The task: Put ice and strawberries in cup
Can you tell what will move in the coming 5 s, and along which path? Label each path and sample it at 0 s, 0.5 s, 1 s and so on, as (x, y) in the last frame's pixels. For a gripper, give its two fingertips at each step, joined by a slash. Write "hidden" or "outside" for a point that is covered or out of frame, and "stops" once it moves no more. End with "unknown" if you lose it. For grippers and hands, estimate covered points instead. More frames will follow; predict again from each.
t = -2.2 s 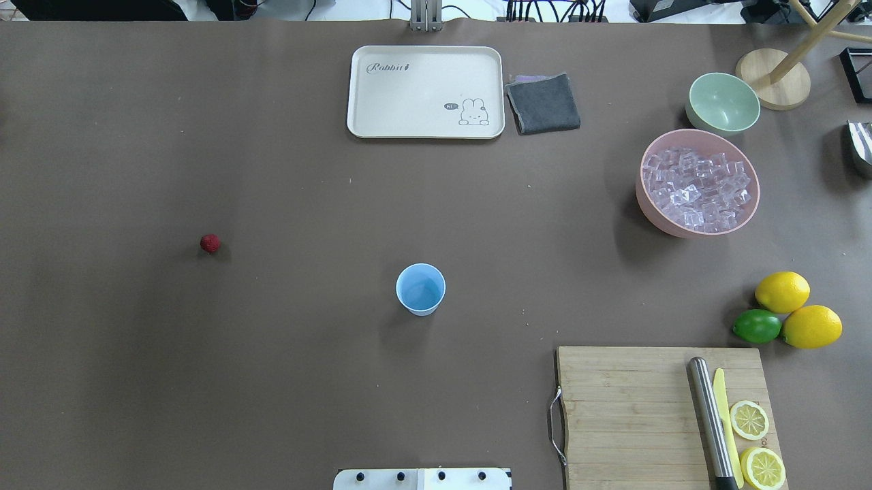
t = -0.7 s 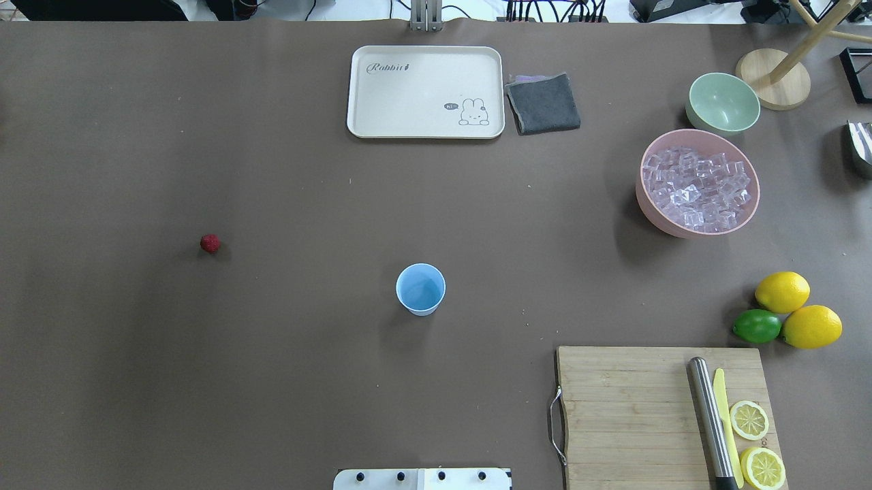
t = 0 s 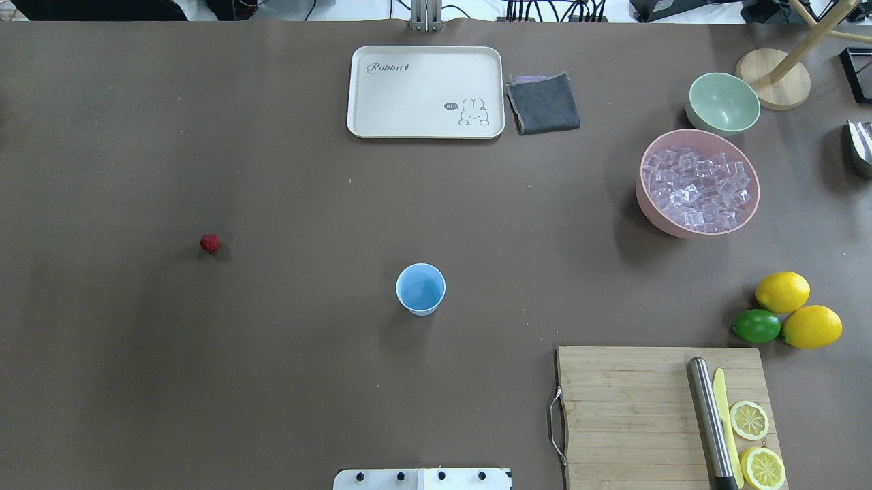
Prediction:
robot's right gripper: outside outside outside outside outside outside (796, 137)/(852, 140) (713, 166)/(762, 167) (672, 211)/(708, 207) stops

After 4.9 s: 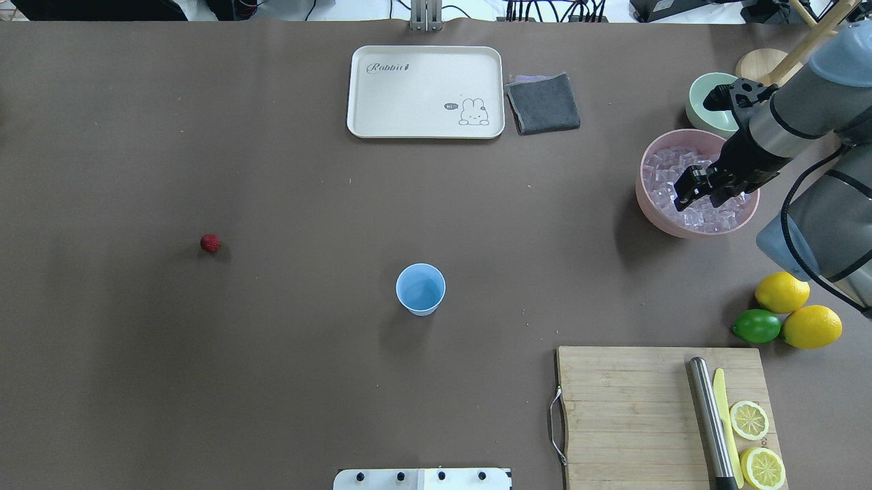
clear ice cube: (694, 218) (694, 218) (694, 218) (696, 218) (693, 189) (608, 161) (496, 196) (428, 281) (423, 295) (417, 293) (416, 293)
robot's right gripper: (676, 207)/(709, 203) (676, 214)/(709, 210) (678, 216)/(708, 213) (686, 216)/(697, 215) (689, 193)/(700, 193) (611, 140)/(622, 141) (456, 193)/(469, 194) (419, 275)/(432, 275) (413, 286)/(428, 287) (397, 263)/(449, 269) (482, 172)/(537, 181)

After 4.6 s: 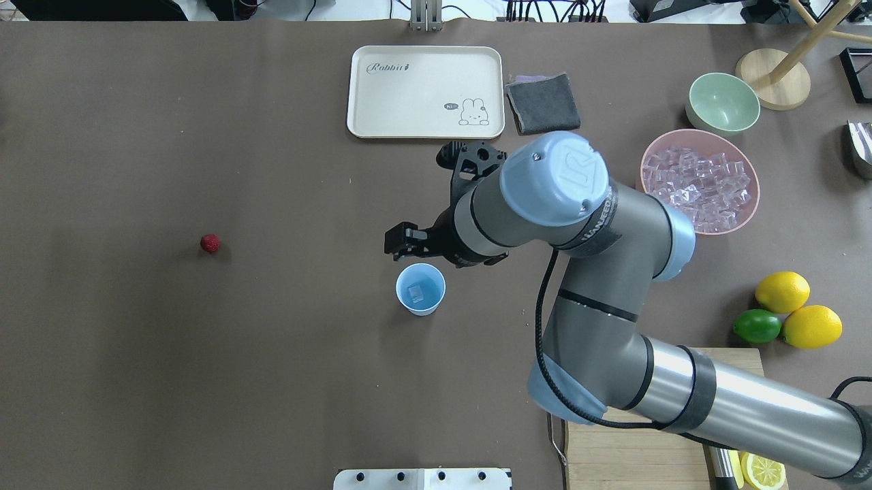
robot's right gripper: (398, 254)/(454, 260) (513, 155)/(567, 163) (692, 130)/(743, 122) (729, 154)/(775, 145) (699, 184)/(728, 176) (672, 187)/(700, 178) (667, 190)/(698, 181) (669, 192)/(708, 181) (666, 196)/(702, 186) (665, 201)/(701, 191) (665, 203)/(699, 194)

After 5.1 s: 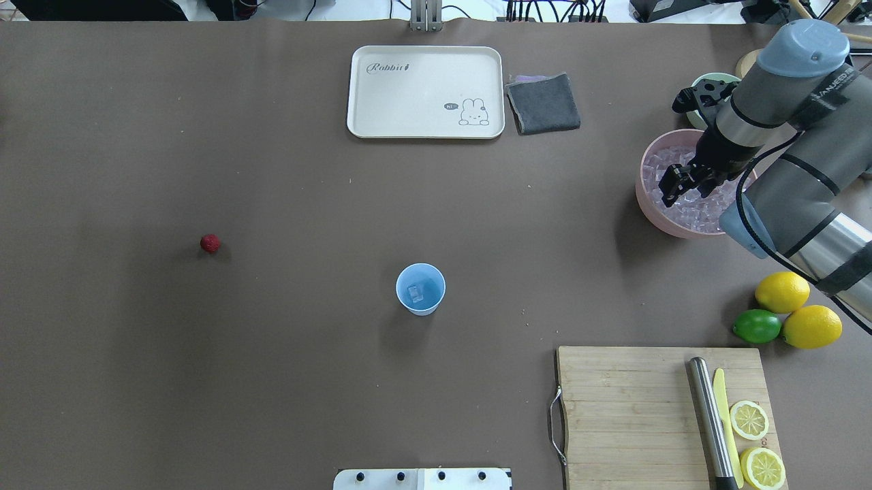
clear ice cube: (687, 197) (688, 192) (684, 169) (646, 167) (490, 242) (418, 293) (421, 282) stops
robot's left gripper: outside outside outside outside outside outside outside outside outside (40, 42)/(95, 52) (159, 127)/(208, 131)
robot's right gripper: (665, 203)/(698, 194) (671, 198)/(691, 192) (678, 176)/(699, 171) (594, 140)/(618, 139) (434, 223)/(461, 225) (400, 288)/(426, 289) (406, 277)/(431, 278) (402, 276)/(448, 280) (402, 247)/(462, 256) (469, 164)/(530, 178) (589, 116)/(647, 124)

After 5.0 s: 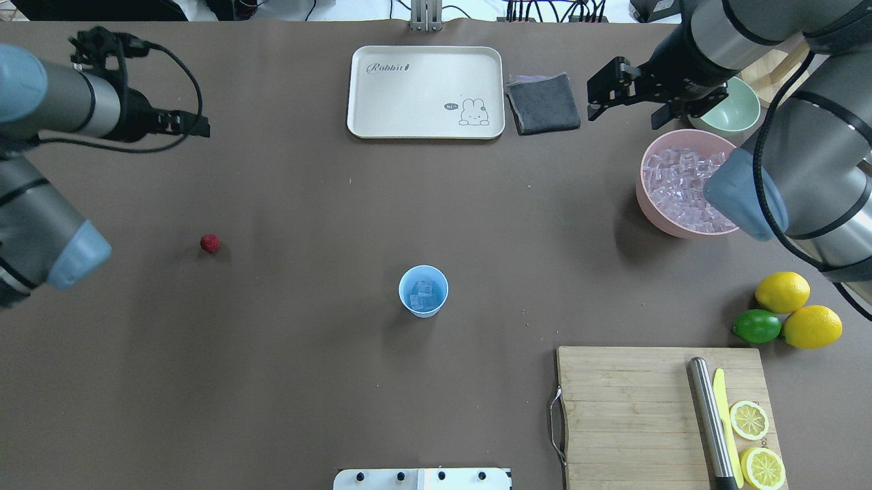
red strawberry: (210, 244) (210, 244) hidden hidden (215, 243) (220, 225) (259, 199) (383, 228) (418, 273) (428, 291) (429, 298)
robot's left gripper: (159, 127)/(208, 131) (195, 207)/(243, 212) (187, 228)/(234, 234) (199, 240)/(235, 246) (209, 240)/(225, 242) (211, 223)/(225, 225) (261, 187)/(275, 187) (375, 229)/(390, 228) (420, 286)/(436, 285) (419, 291)/(435, 290) (390, 271)/(440, 262)
robot's right gripper: (589, 116)/(647, 124) (620, 105)/(678, 111) (622, 106)/(679, 112) (622, 106)/(680, 112) (620, 107)/(678, 113) (619, 107)/(677, 113) (618, 109)/(676, 115) (620, 110)/(677, 116) stops

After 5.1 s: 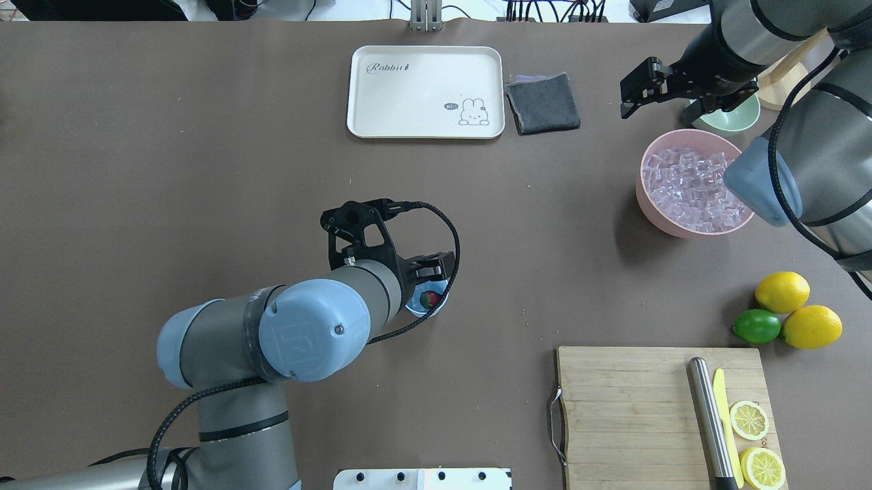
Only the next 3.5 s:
robot's left gripper: (377, 257)/(433, 247) (300, 171)/(353, 180) (88, 77)/(142, 92) outside outside outside outside outside
robot's right gripper: (624, 114)/(681, 119) (659, 106)/(715, 107) (809, 93)/(866, 83) outside outside outside stops

